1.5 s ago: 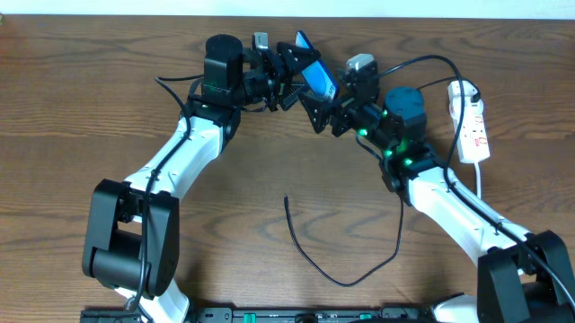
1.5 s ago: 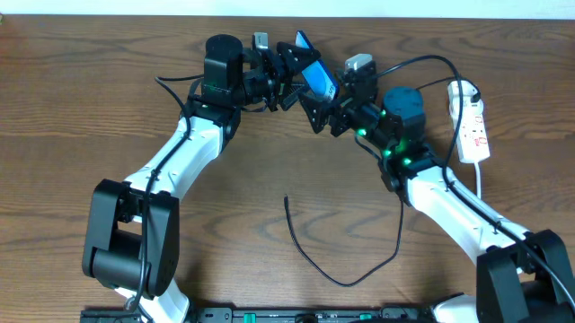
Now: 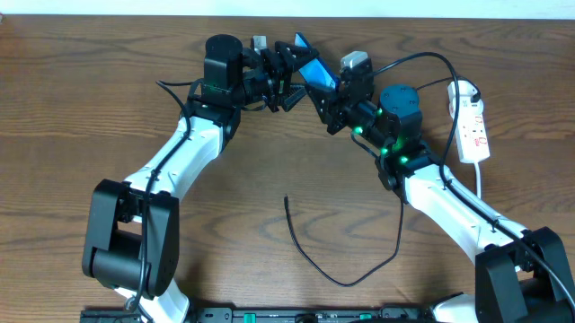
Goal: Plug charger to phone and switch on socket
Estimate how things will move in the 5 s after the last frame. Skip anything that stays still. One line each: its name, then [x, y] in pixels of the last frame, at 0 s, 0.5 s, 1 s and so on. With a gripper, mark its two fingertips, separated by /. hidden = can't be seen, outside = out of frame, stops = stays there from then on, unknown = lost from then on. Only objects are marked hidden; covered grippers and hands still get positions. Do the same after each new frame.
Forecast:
blue-screen smartphone: [319, 71] [320, 71] [320, 71] [319, 72] [323, 70] [333, 66] [345, 62] [335, 63] [313, 69] [302, 74] [293, 79]
robot's left gripper: [310, 82]/[316, 53] [310, 82]/[316, 53] [310, 81]/[315, 53] [310, 81]/[315, 53] [309, 84]/[316, 49] [310, 86]/[316, 51] [284, 80]/[285, 43] [277, 77]/[278, 41] [273, 72]/[275, 37] [278, 70]/[283, 36] [278, 69]/[282, 35]
robot's right gripper: [307, 85]/[318, 78] [312, 82]/[317, 79] [318, 78]/[318, 78] [318, 78]/[318, 78] [316, 80]/[316, 79] [327, 75]/[327, 75] [352, 65]/[352, 65] [344, 64]/[344, 64] [313, 77]/[313, 77] [301, 80]/[301, 80] [294, 84]/[294, 84]

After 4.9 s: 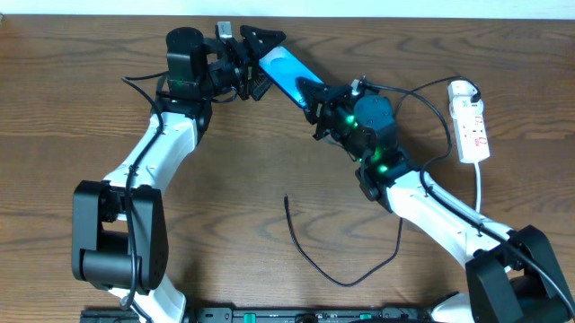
blue-screen smartphone: [293, 78] [295, 80] [296, 82] [296, 82] [294, 79] [292, 77] [290, 76] [273, 69] [229, 68] [190, 75] [172, 79]
robot's left gripper: [278, 69]/[282, 35] [283, 68]/[286, 41] [288, 66]/[292, 46] [289, 64]/[291, 49] [289, 59]/[290, 54] [289, 58]/[289, 56] [289, 57]/[289, 56] [277, 53]/[277, 52] [221, 45]/[221, 44] [191, 56]/[191, 55] [181, 58]/[181, 57]
robot's right gripper: [297, 82]/[297, 82] [294, 83]/[294, 83] [294, 83]/[294, 83] [293, 84]/[293, 84] [293, 82]/[293, 82] [293, 82]/[293, 82] [295, 74]/[292, 90] [296, 64]/[289, 100] [294, 65]/[290, 100] [279, 77]/[292, 99] [274, 86]/[311, 101]

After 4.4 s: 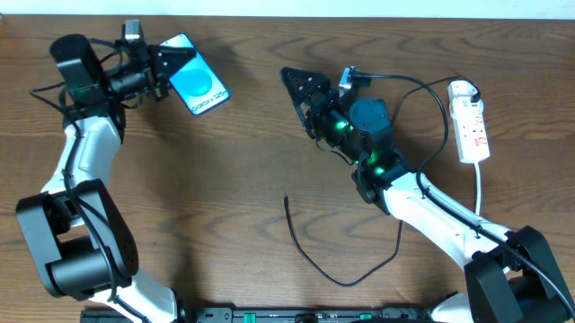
blue-screen smartphone: [193, 74] [176, 78] [165, 81] stops
robot's left gripper: [193, 54]/[193, 53] [185, 58]/[185, 57] [164, 58]/[164, 57] stops
robot's right gripper: [282, 73]/[292, 98] [270, 81]/[302, 97] [295, 125]/[337, 135] [292, 148]/[335, 153] [271, 189]/[314, 184] [272, 207]/[311, 201] [273, 213]/[310, 207] [275, 212]/[311, 208] [289, 208]/[302, 206] stops

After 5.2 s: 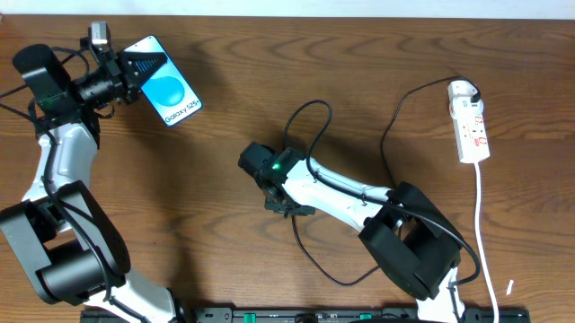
blue-screen smartphone: [164, 81] [164, 81] [164, 81] [164, 81] [164, 81] [164, 81] [166, 81] [167, 81] [174, 79] [185, 77] [194, 74]
black charger cable: [401, 215] [401, 215] [401, 215] [400, 215] [400, 215] [396, 215] [384, 215] [373, 216] [364, 215] [357, 212] [350, 208]
robot's left gripper: [165, 58]/[164, 57] [165, 58]/[164, 57] [165, 58]/[164, 57] [165, 58]/[164, 57] [165, 58]/[164, 57] [165, 58]/[164, 57] [165, 58]/[164, 57] [165, 58]/[165, 57] [183, 58]/[183, 57] [199, 57]/[199, 56] [197, 50]/[196, 49]
robot's right gripper: [288, 205]/[299, 206] [287, 203]/[299, 206] [287, 203]/[298, 206] [287, 203]/[297, 205] [291, 204]/[291, 204] [296, 200]/[296, 200] [262, 170]/[262, 170] [240, 158]/[240, 158] [236, 155]/[236, 155] [230, 142]/[230, 142] [227, 134]/[227, 134]

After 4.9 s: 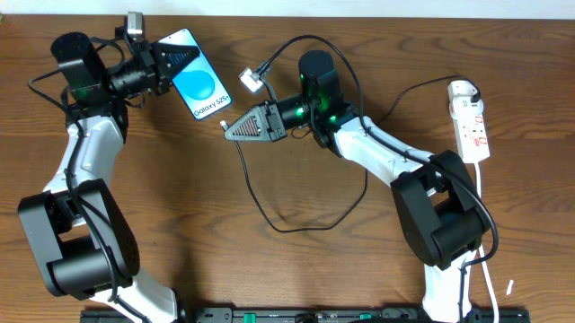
blue-screen smartphone: [194, 74] [193, 70] [195, 68] [200, 67] [200, 67] [200, 68] [200, 68] [201, 68] stops
robot's left gripper: [197, 51]/[197, 50] [196, 49]/[196, 48] [195, 43]/[195, 43] [204, 44]/[204, 43] stops
robot's right gripper: [227, 135]/[227, 135] [225, 129]/[225, 129] [225, 129]/[225, 129] [224, 127]/[224, 127] [224, 126]/[224, 126] [229, 122]/[229, 122] stops

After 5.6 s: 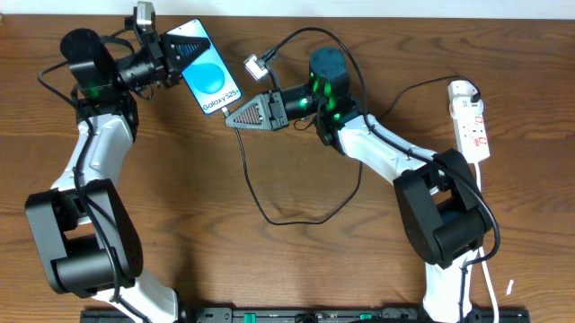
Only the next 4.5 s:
robot's left gripper: [208, 43]/[208, 43] [208, 43]/[208, 42] [208, 43]/[208, 42] [208, 42]/[207, 41] [208, 42]/[207, 41] [208, 42]/[207, 41] [214, 43]/[214, 42] [214, 43]/[214, 42] [215, 44]/[215, 43] [221, 50]/[221, 49]
robot's right gripper: [228, 122]/[228, 122] [229, 122]/[229, 122] [229, 121]/[229, 121] [230, 119]/[230, 119] [230, 119]/[230, 119] [230, 119]/[230, 119] [230, 119]/[230, 119] [230, 119]/[230, 119] [229, 117]/[229, 117] [228, 110]/[229, 111]

